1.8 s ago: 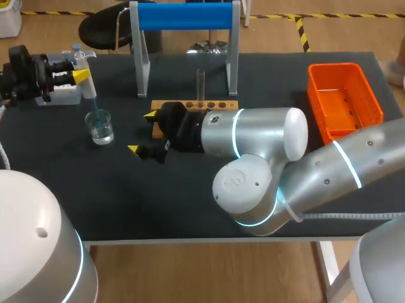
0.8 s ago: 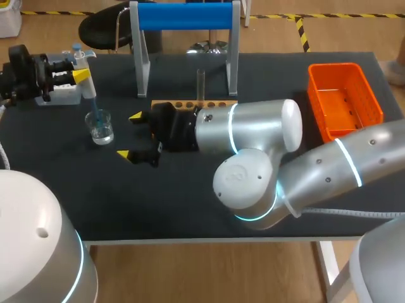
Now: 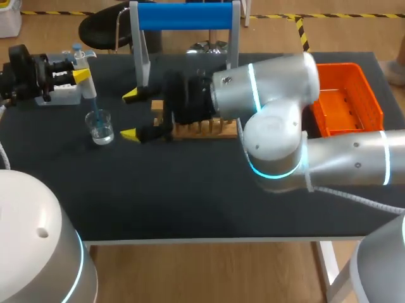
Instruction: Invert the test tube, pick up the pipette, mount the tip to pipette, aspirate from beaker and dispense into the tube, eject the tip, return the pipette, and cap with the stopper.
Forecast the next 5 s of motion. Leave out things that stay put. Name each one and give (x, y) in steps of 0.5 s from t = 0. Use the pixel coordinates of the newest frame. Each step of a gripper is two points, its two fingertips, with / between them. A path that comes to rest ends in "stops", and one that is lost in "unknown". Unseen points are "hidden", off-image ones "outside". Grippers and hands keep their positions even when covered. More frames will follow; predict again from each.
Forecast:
robot's right gripper: (120, 134)/(121, 102) (135, 85)/(131, 58) (115, 45)/(114, 41) (91, 35)/(91, 35) (80, 39)/(80, 38) (71, 43)/(71, 43) (65, 43)/(65, 43) (65, 44)/(65, 44) (64, 45)/(64, 45) (67, 51)/(67, 51) (68, 54)/(68, 54)

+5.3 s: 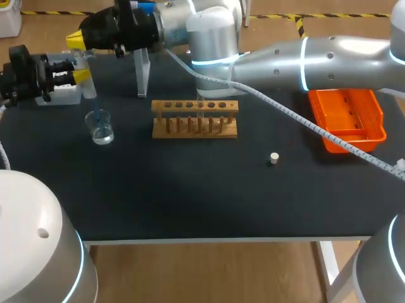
robot's right gripper: (64, 43)/(64, 43) (80, 34)/(75, 21) (147, 31)/(139, 5) (208, 49)/(202, 25) (223, 72)/(217, 49) (214, 91)/(210, 69) (205, 100)/(202, 78) (195, 99)/(192, 76) (189, 100)/(186, 78) (188, 99)/(187, 77) (191, 100)/(192, 77)

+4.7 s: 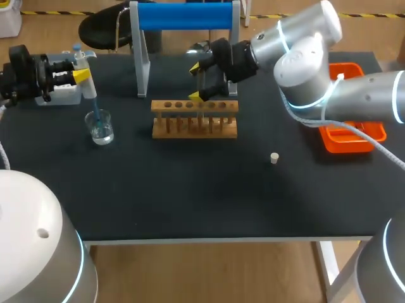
white pipette with blue tip: (88, 85) (88, 85) (88, 85) (88, 85) (88, 85) (88, 84) (89, 75) (92, 59) (117, 36) (149, 21) (178, 10)
robot's left gripper: (87, 64)/(89, 69) (87, 64)/(89, 69) (87, 64)/(89, 69) (87, 64)/(89, 69) (87, 64)/(89, 69) (88, 63)/(89, 69) (91, 53)/(92, 59) (93, 35)/(94, 42) (120, 4)/(121, 11) outside outside

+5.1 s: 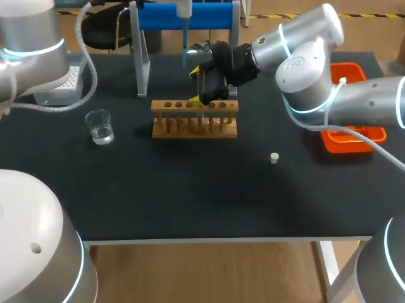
white pipette with blue tip: (184, 8) (189, 6) (196, 6) (203, 5) (204, 5) (202, 9) (202, 12) (201, 11) (200, 12) (200, 16) (200, 20)

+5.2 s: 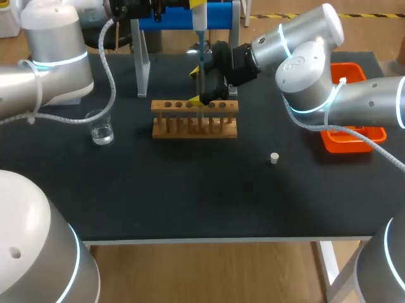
white pipette with blue tip: (200, 21) (199, 23) (198, 22) (201, 23) (202, 25) (202, 27) (201, 29) (202, 32) (203, 35) (204, 37) (204, 39)
robot's left gripper: outside outside outside outside outside outside/(208, 1) outside/(208, 4) (210, 0)/(210, 7) (211, 4)/(211, 11) (212, 7)/(212, 14) (212, 9)/(212, 16)

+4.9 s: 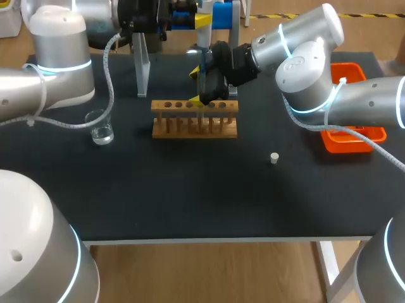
robot's right gripper: (189, 102)/(189, 79) (189, 102)/(189, 79) (189, 102)/(189, 79) (190, 101)/(190, 79) (214, 95)/(214, 72) (237, 88)/(238, 63) (251, 50)/(254, 22) (251, 15)/outside outside outside outside

